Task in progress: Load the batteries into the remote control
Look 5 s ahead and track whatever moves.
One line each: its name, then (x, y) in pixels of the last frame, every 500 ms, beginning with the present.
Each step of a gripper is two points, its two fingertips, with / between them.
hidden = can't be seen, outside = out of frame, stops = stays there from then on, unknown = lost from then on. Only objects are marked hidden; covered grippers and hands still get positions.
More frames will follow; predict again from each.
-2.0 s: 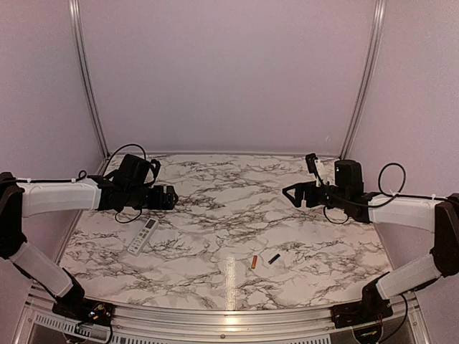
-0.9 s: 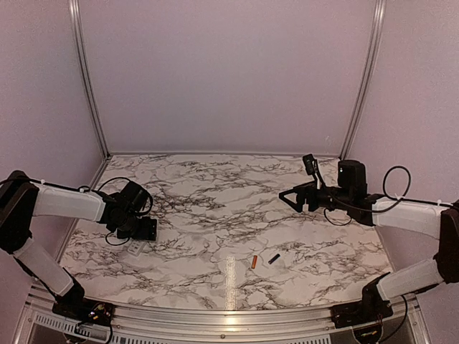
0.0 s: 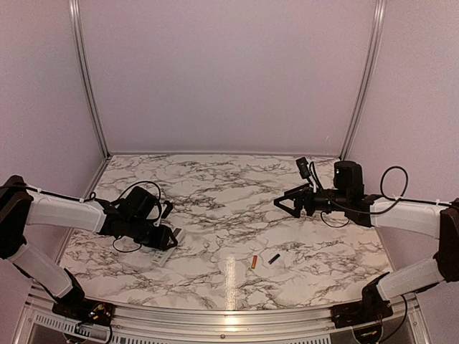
white remote control: (169, 247) (218, 255) (227, 254) (227, 252) (227, 253) (226, 251) (229, 241) (233, 233) (233, 232) (236, 231) (240, 231)
robot's left gripper: (168, 242)/(176, 244) (223, 250)/(225, 256) (233, 250)/(234, 257) (234, 247)/(235, 255) (234, 249)/(235, 257) (234, 244)/(236, 257) (210, 206)/(225, 229) (205, 222)/(219, 250) (208, 233)/(215, 250) (212, 239)/(215, 245) (221, 245)/(223, 251)
robot's right gripper: (274, 202)/(284, 195) (258, 230)/(258, 217) (257, 244)/(251, 231) (254, 245)/(250, 239) (254, 246)/(250, 241) (253, 245)/(250, 241) (254, 225)/(256, 223) (254, 222)/(257, 224) (252, 221)/(254, 224) (250, 221)/(253, 225) (266, 207)/(266, 200)

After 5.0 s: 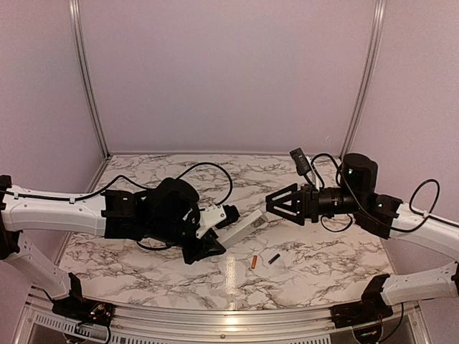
white remote control: (240, 231) (243, 209) (249, 217) (251, 220) (253, 215) (258, 207) (262, 203) (261, 198) (262, 196) (264, 195) (269, 194)
white battery cover: (229, 241) (232, 223) (239, 231) (240, 233) (242, 227) (245, 217) (248, 212) (247, 206) (245, 205) (241, 206) (237, 210)
robot's left gripper: (221, 245)/(224, 251) (230, 231)/(231, 236) (234, 241)/(234, 246) (235, 244)/(235, 248) (231, 227)/(236, 241) (229, 223)/(238, 226) (235, 214)/(242, 209) (240, 210)/(243, 206) (239, 210)/(241, 207) (235, 211)/(238, 207) (235, 210)/(236, 209)
robot's right gripper: (267, 207)/(267, 200) (262, 215)/(258, 205) (254, 215)/(248, 206) (250, 211)/(248, 208) (248, 206)/(248, 204) (261, 195)/(262, 196) (269, 185)/(270, 187) (268, 182)/(269, 184) (269, 182)/(270, 184) (270, 181)/(271, 182) (271, 186)/(272, 187)

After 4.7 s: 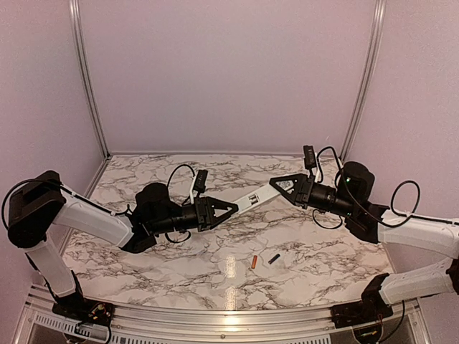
white remote control: (265, 194) (274, 193) (283, 193) (283, 198) (286, 200) (292, 202) (296, 211) (289, 226) (285, 228) (287, 228) (293, 220)
white battery cover: (239, 206) (235, 213) (226, 230) (216, 248) (212, 256) stops
robot's left gripper: (235, 210)/(236, 207) (235, 208)/(235, 208) (221, 231)/(222, 230) (215, 252)/(215, 252) (203, 255)/(211, 249) (192, 229)/(205, 228) (228, 242)/(240, 246) (245, 212)/(258, 216) (258, 229)/(269, 235) (262, 231)/(272, 236) (259, 238)/(270, 244)
robot's right gripper: (270, 181)/(271, 183) (272, 186)/(273, 187) (289, 181)/(291, 183) (289, 187)/(290, 188) (290, 187)/(291, 189) (302, 187)/(303, 189) (302, 199)/(303, 201) (292, 212)/(292, 213) (286, 212)/(287, 214) (286, 210)/(287, 212) (290, 203)/(291, 204)

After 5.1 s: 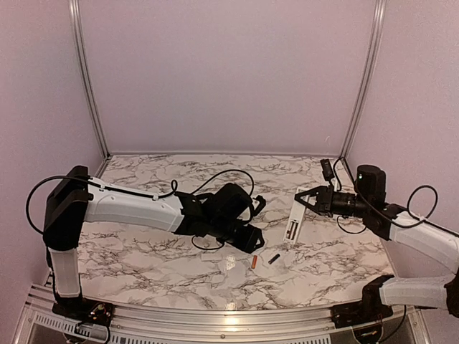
white remote control: (296, 216) (298, 214) (301, 212) (293, 214) (277, 220) (272, 222) stops
orange battery: (254, 262) hidden hidden hidden (244, 212) (257, 219) (263, 224) (264, 227) stops
robot's left gripper: (251, 239)/(263, 245) (245, 252)/(256, 258) (250, 258)/(256, 262) (228, 256)/(230, 258) (243, 211)/(245, 213) (258, 219)/(259, 221) (263, 223)/(264, 225) (263, 226)/(265, 227) (260, 223)/(265, 227) (258, 225)/(263, 229) (259, 222)/(268, 228)
robot's right gripper: (296, 197)/(297, 198) (305, 190)/(307, 191) (305, 191)/(307, 192) (297, 194)/(299, 195) (278, 201)/(279, 203) (272, 203)/(273, 205) (269, 201)/(270, 203) stops

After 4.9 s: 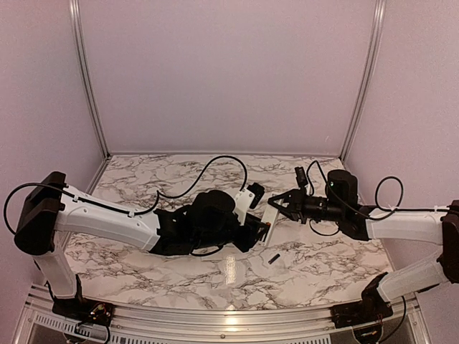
white remote control: (270, 220) (269, 220) (269, 220) (268, 220) (267, 220) (267, 221) (268, 223) (268, 223) (269, 223) (271, 223) (285, 226)
orange battery: (265, 229) (264, 228) (263, 228) (262, 229) (262, 231) (262, 232) (263, 233) (263, 235) (263, 238) (242, 282) (242, 284)
robot's left gripper: (260, 222)/(269, 228) (259, 221)/(268, 226) (259, 222)/(266, 226) (251, 220)/(264, 229) (249, 216)/(262, 227) (252, 211)/(258, 216) (255, 217)/(263, 222) (259, 219)/(266, 224) (262, 223)/(267, 225) (259, 222)/(267, 227) (235, 255)/(245, 265)
robot's right gripper: (269, 201)/(270, 203) (269, 201)/(270, 203) (269, 200)/(270, 202) (269, 199)/(271, 200) (268, 199)/(269, 200) (265, 202)/(267, 204) (266, 204)/(268, 206) (266, 205)/(268, 206) (267, 204)/(269, 205) (267, 204)/(269, 205) (286, 208)/(288, 209)

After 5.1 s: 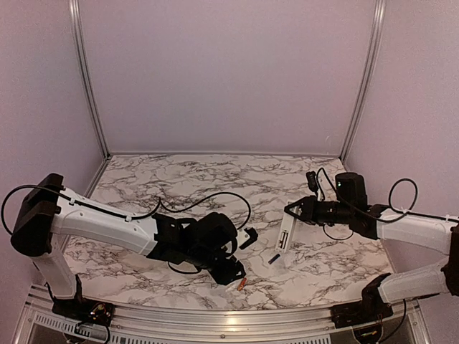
white remote control: (288, 226) (289, 228) (297, 227) (300, 227) (300, 229) (299, 231) (298, 231) (296, 231) (279, 230) (269, 230) (268, 226)
orange battery: (242, 284) (249, 286) (263, 290) hidden hidden hidden hidden hidden (239, 242) (255, 232) (263, 236)
robot's left gripper: (234, 264)/(243, 274) (236, 275)/(244, 283) (253, 276)/(265, 289) (266, 281)/(272, 289) (253, 284)/(255, 286) (231, 288)/(232, 290) (228, 284)/(231, 291) (228, 281)/(230, 283) (244, 233)/(246, 235) (258, 223)/(260, 224) (265, 231)/(267, 232)
robot's right gripper: (286, 209)/(288, 210) (286, 210)/(288, 211) (295, 209)/(297, 210) (300, 209)/(302, 210) (299, 210)/(301, 211) (297, 212)/(299, 213) (297, 213)/(299, 214) (296, 212)/(298, 213) (276, 211)/(278, 212) (266, 210)/(268, 211) (266, 206)/(267, 207)

